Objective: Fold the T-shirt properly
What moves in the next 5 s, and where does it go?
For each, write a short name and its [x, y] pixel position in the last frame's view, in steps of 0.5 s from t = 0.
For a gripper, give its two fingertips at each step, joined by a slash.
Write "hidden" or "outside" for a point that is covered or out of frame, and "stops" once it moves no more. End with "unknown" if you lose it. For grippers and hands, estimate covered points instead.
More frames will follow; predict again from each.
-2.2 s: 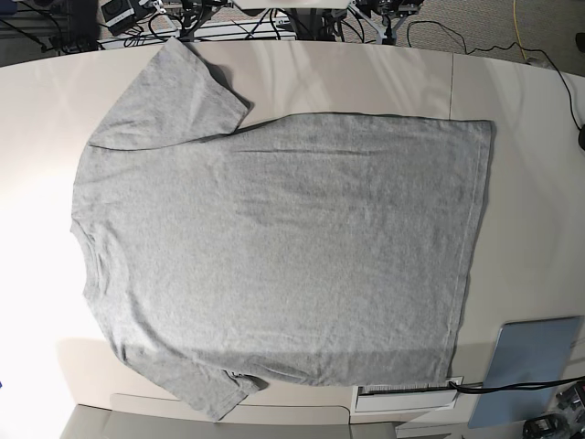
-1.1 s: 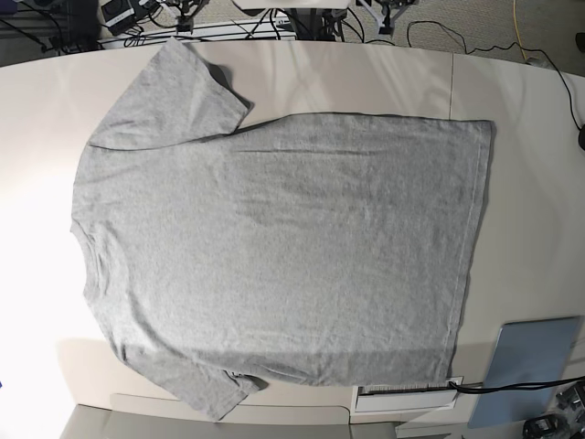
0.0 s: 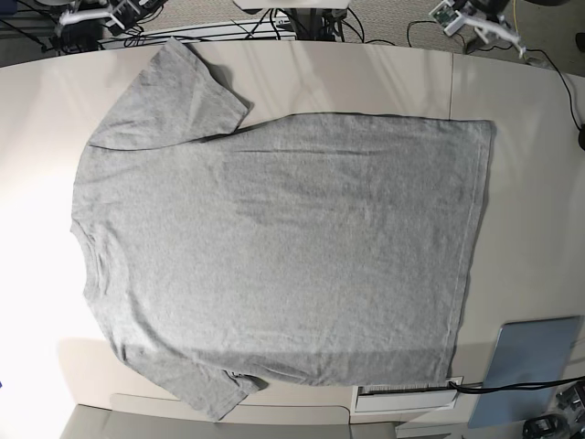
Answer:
grey T-shirt: [276, 238] [276, 238] [276, 238] [275, 238] [274, 239] [273, 241] [273, 241] [273, 241] [273, 242] [272, 243] [269, 215]
robot's left gripper: [464, 56]/[449, 40] [474, 122]/[463, 101] [481, 140]/[470, 119] [483, 142]/[472, 121] [471, 162]/[461, 142] [468, 147]/[468, 145] [468, 147]/[467, 145] [464, 147]/[463, 146] [464, 148]/[463, 146] [463, 148]/[462, 146] [467, 111]/[466, 109]
robot's right gripper: [122, 2]/[111, 11] [95, 65]/[85, 75] [98, 90]/[79, 109] [99, 104]/[78, 122] [96, 103]/[76, 121] [111, 94]/[98, 117] [85, 88]/[78, 112] [121, 89]/[117, 112] [139, 114]/[134, 136] [129, 122]/[128, 124] [114, 91]/[113, 93]

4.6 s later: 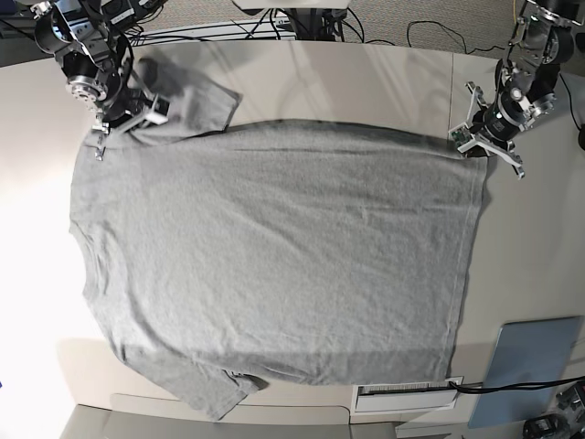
grey T-shirt: [272, 243] [269, 208] [267, 205] [266, 210] [265, 218] [264, 228] [264, 233] [264, 234] [264, 234] [265, 225] [267, 189]
robot's left gripper: [464, 147]/[463, 145] [467, 102]/[466, 100] [465, 71]/[464, 69] [470, 111]/[469, 109] [461, 155]/[460, 153] [470, 191]/[468, 190] [467, 191]/[465, 190] [471, 209]/[456, 198] [458, 193]/[457, 193] [446, 176]/[446, 176] [456, 115]/[456, 115]
robot's right gripper: [126, 117]/[125, 120] [111, 83]/[111, 86] [115, 49]/[114, 51] [108, 108]/[107, 110] [112, 166]/[111, 168] [107, 174]/[106, 176] [104, 188]/[103, 190] [121, 187]/[104, 206] [95, 186]/[95, 186] [99, 156]/[98, 156] [95, 111]/[95, 111]

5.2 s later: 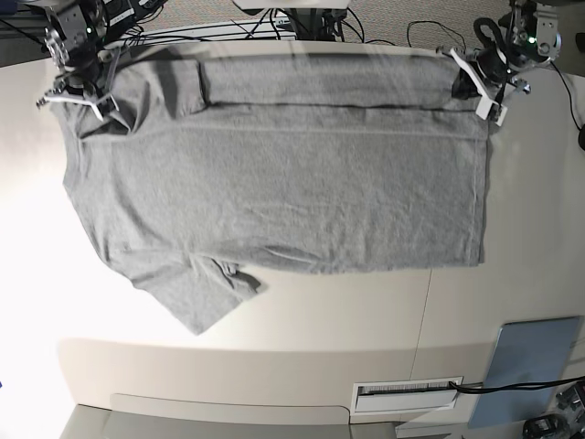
grey T-shirt: [268, 170] [268, 166] [268, 164] [268, 164] [268, 164] [268, 164] [268, 164] [268, 164] [268, 164] [268, 163] [266, 158]
robot's left gripper: [457, 96]/[457, 96] [454, 121]/[454, 121] [507, 228]/[485, 227] [490, 258]/[471, 260] [485, 262]/[466, 264] [476, 251]/[457, 252] [460, 253]/[458, 253] [459, 251]/[457, 251] [459, 251]/[457, 251] [459, 251]/[457, 251] [461, 266]/[459, 266]
robot's right gripper: [92, 92]/[91, 92] [64, 115]/[64, 115] [61, 190]/[38, 196] [67, 192]/[44, 198] [82, 190]/[60, 196] [101, 199]/[79, 206] [98, 214]/[76, 220] [112, 262]/[93, 267] [127, 253]/[109, 258] [125, 247]/[124, 247] [104, 272]/[103, 273]

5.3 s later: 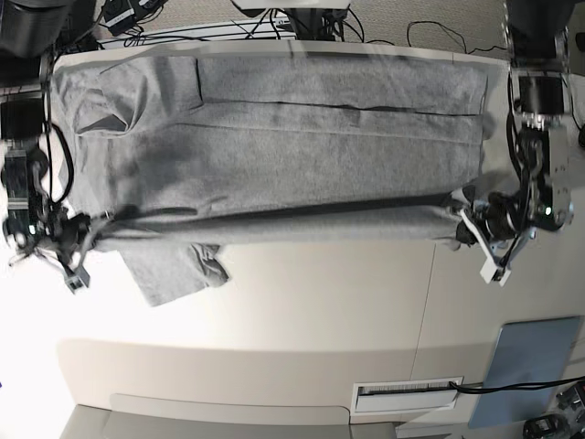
grey T-shirt: [265, 155] [266, 127] [266, 126] [266, 125] [265, 125] [264, 123] [263, 123] [263, 123] [263, 122] [263, 122] [265, 118]
robot's left gripper: [462, 240]/[459, 240] [484, 181]/[482, 180] [480, 158]/[478, 158] [480, 159]/[478, 159] [477, 143]/[475, 142] [499, 141]/[470, 128] [499, 153]/[465, 139] [489, 148]/[455, 136] stops
robot's right gripper: [92, 236]/[91, 236] [63, 168]/[62, 168] [67, 139]/[66, 139] [68, 165]/[68, 165] [62, 167]/[61, 168] [72, 167]/[68, 169] [93, 198]/[74, 204] [153, 219]/[135, 222] [151, 212]/[147, 213] [139, 233]/[138, 233] [166, 134]/[164, 135]

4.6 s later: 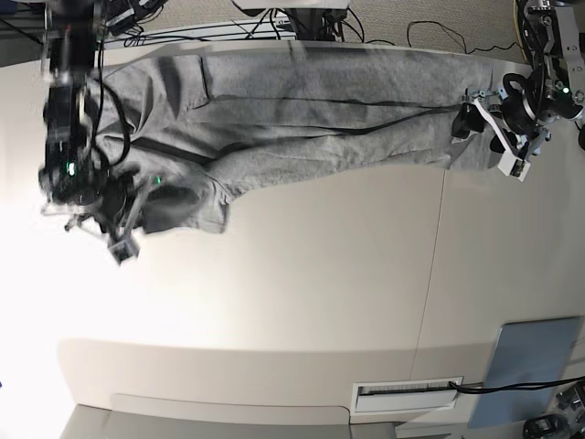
grey T-shirt: [263, 122] [266, 117] [266, 116] [266, 116] [266, 116] [266, 116] [266, 116] [266, 116] [269, 115] [295, 100] [305, 99]
robot's right gripper: [142, 213]/[140, 214] [169, 112]/[168, 113] [185, 79]/[184, 80] [198, 65]/[197, 66] [198, 92]/[182, 108] [155, 160]/[155, 160] [226, 135]/[225, 135] [231, 155]/[231, 156] [188, 114]/[188, 114] [262, 87]/[262, 88] [166, 126]/[165, 126]

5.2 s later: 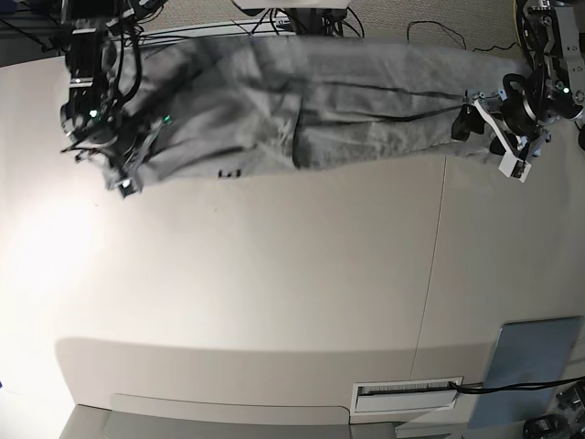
grey T-shirt: [303, 103] [285, 117] [276, 123] [274, 124] [274, 124] [274, 124] [289, 123] [292, 131] [259, 128] [243, 129] [230, 129]
robot's left gripper: [489, 153]/[455, 141] [487, 154]/[453, 142] [526, 162]/[493, 157] [508, 141]/[474, 135] [513, 120]/[481, 121] [484, 127]/[461, 127] [498, 127]/[495, 127] [500, 150]/[496, 150] [345, 131]/[341, 129] [266, 142]/[259, 138] [291, 165]/[264, 146]
robot's right gripper: [148, 146]/[148, 146] [102, 183]/[102, 183] [84, 188]/[83, 189] [55, 193]/[55, 194] [57, 191]/[57, 192] [51, 215]/[50, 215] [91, 226]/[91, 226] [125, 167]/[125, 167] [111, 175]/[110, 175] [108, 174]/[108, 174] [106, 173]/[105, 173]

